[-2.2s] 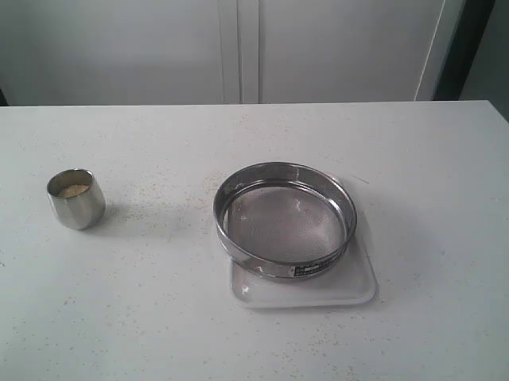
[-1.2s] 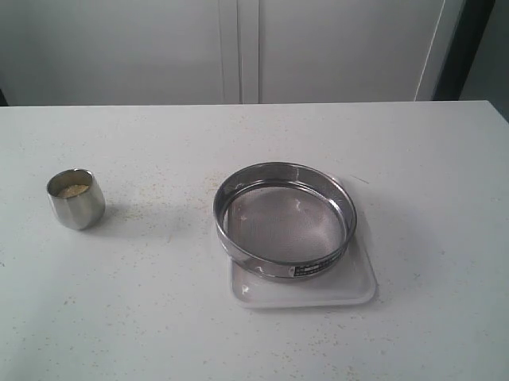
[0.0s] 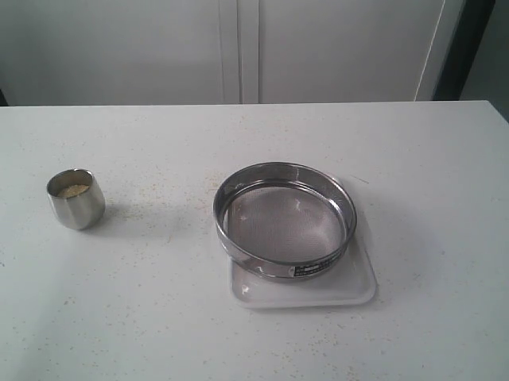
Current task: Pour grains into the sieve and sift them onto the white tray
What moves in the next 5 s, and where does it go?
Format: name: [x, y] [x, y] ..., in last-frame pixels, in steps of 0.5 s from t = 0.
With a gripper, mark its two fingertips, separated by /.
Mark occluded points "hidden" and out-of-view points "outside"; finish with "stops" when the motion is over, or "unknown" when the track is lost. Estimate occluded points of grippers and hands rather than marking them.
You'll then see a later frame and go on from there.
robot's left gripper: outside outside outside outside outside outside [14, 231]/[17, 232] [35, 223]/[37, 223] [6, 205]/[69, 209] [16, 205]/[76, 207] [38, 197]/[93, 203]

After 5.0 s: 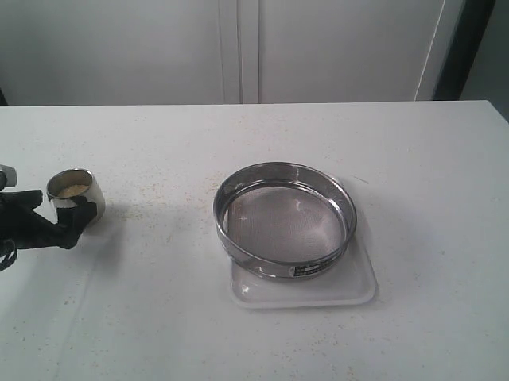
small steel cup: [76, 199] [76, 199] [73, 197] [70, 196] [67, 196] [65, 195] [67, 194] [69, 187] [81, 170] [96, 155] [115, 141]
yellow and white grains: [74, 194] [73, 194] [71, 193] [68, 191] [64, 190] [62, 190] [64, 189] [66, 183] [78, 166] [93, 151] [113, 138]
robot's left gripper: [38, 197]/[93, 203] [50, 194]/[101, 202] [54, 185]/[104, 193] [53, 182]/[103, 191] [56, 185]/[97, 192] [56, 185]/[97, 192] [56, 185]/[97, 192] [64, 176]/[103, 182] [70, 159]/[111, 167] [85, 150]/[128, 160] [84, 137]/[130, 148]

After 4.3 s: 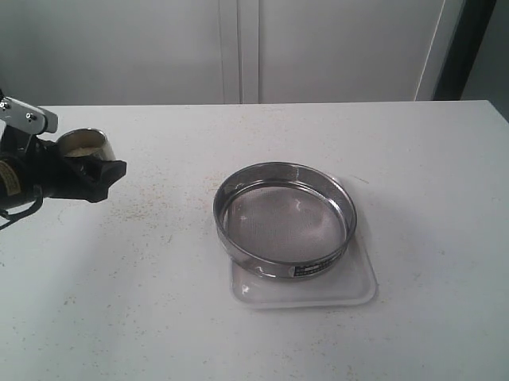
small steel cup: [88, 160] [108, 147] [127, 133] [150, 123] [177, 120] [188, 122] [203, 141] [235, 148] [232, 151] [234, 148] [240, 146]
yellow and white grains: [85, 156] [105, 143] [125, 129] [149, 119] [179, 114] [192, 116] [209, 137] [247, 148] [245, 162] hidden hidden
robot's left gripper: [84, 152]/[126, 163] [79, 144]/[123, 152] [104, 129]/[150, 145] [147, 105]/[193, 130] [168, 106]/[209, 143] [176, 90]/[216, 131] [195, 115]/[227, 159] [234, 115]/[257, 166] [240, 125]/[252, 179] [243, 118]/[247, 173] [256, 117]/[255, 173]

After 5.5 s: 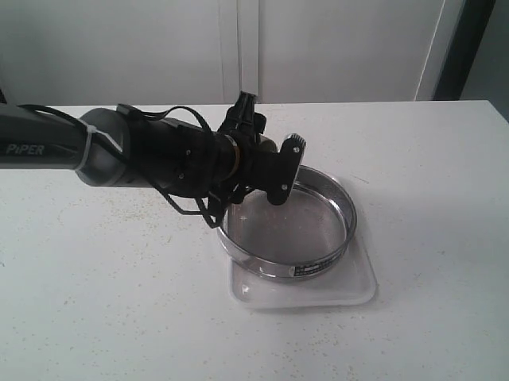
small steel cup: [243, 157] [251, 156] [236, 148] [238, 148] [239, 147] [241, 147] [234, 143] [226, 138] [228, 137] [235, 138] [242, 141]
robot's left gripper: [258, 129]/[251, 183] [266, 127]/[253, 181] [248, 120]/[236, 173] [240, 117]/[228, 170] [247, 127]/[231, 178] [257, 124]/[238, 174] [259, 123]/[237, 173] [251, 115]/[224, 163] [250, 111]/[219, 159] [260, 119]/[218, 157] [271, 116]/[240, 163]

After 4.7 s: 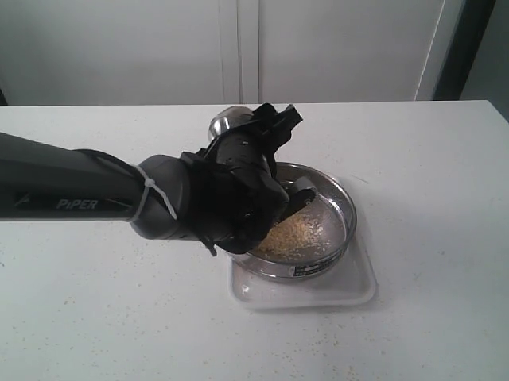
small steel cup: [238, 139] [245, 142] [240, 138] [219, 122] [172, 133] [141, 151] [142, 160] [149, 168] [148, 171] [155, 167] [161, 165]
robot's left gripper: [265, 117]/[225, 157] [267, 115]/[249, 168] [251, 115]/[257, 171] [207, 103]/[254, 136] [151, 125]/[202, 142] [124, 150]/[172, 160] [134, 155]/[177, 166] [147, 160]/[188, 170] [139, 168]/[181, 170] [147, 158]/[187, 163] [154, 153]/[193, 158]

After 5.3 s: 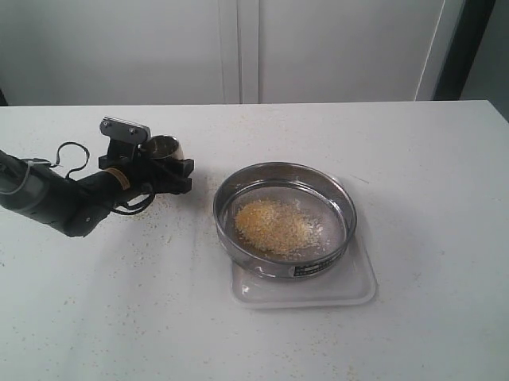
small steel cup: [165, 163] [175, 166] [170, 164] stops
robot's left gripper: [155, 156]/[194, 161] [174, 164]/[210, 172] [161, 162]/[199, 167] [160, 161]/[198, 168] [155, 168]/[199, 176] [155, 160]/[199, 169] [151, 130]/[197, 139] [135, 109]/[165, 116] [114, 126]/[117, 127] [66, 193]/[69, 193] [51, 213]/[55, 213]

